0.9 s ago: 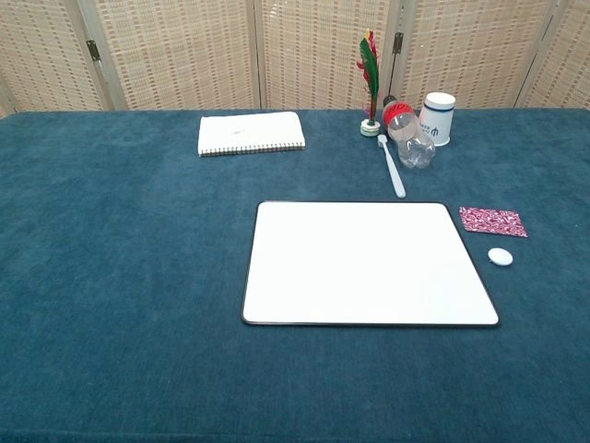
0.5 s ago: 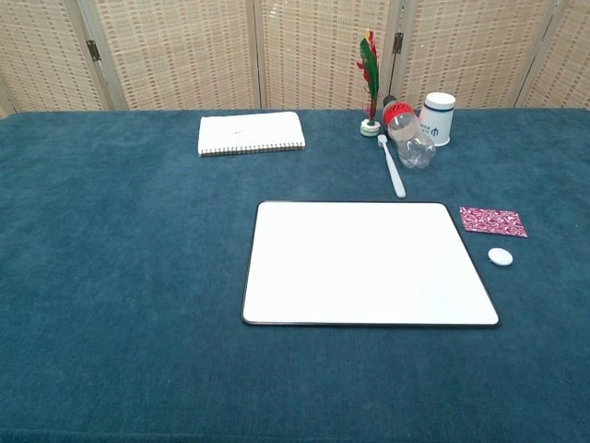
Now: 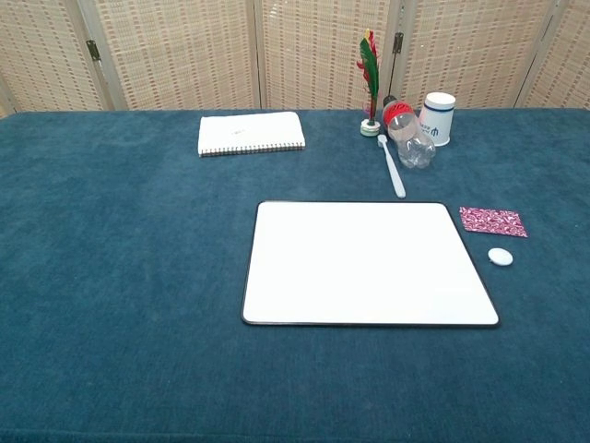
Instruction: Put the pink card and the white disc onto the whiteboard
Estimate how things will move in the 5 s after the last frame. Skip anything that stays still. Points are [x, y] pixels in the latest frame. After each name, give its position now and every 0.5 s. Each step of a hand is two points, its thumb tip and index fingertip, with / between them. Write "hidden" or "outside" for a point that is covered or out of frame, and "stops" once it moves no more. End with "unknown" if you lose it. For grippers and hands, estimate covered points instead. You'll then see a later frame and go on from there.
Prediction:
pink patterned card: [493, 221] [493, 221] [493, 221] [493, 221] [493, 221] [493, 221] [493, 221] [492, 221] [484, 205] [430, 209] [399, 242]
five-fingered robot hand: outside outside [558, 213]/[533, 157] [539, 222]/[520, 185] [531, 229]/[508, 179] [512, 235]/[489, 189] [500, 238]/[481, 203] [496, 236]/[480, 208] [492, 219]/[477, 193] [442, 223]/[420, 195] [407, 256]/[379, 201]

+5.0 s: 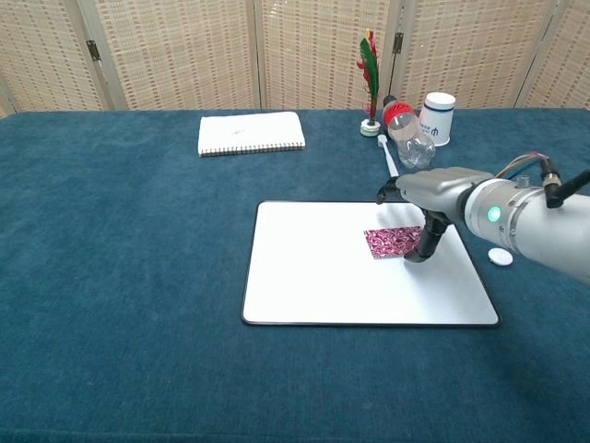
white disc: [501, 257] [501, 257] [501, 257] [501, 257] [501, 257] [501, 257] [502, 250] [461, 232] [422, 231] [411, 242] [411, 242]
five-fingered robot hand: [407, 256]/[379, 201] [504, 231]/[477, 193] [512, 254]/[486, 219] [502, 268]/[478, 234] [509, 270]/[487, 243] [503, 267]/[486, 245] [504, 259]/[488, 241] [463, 242]/[449, 225] [423, 242]/[411, 224] [431, 254]/[402, 183] [501, 237]/[464, 138]

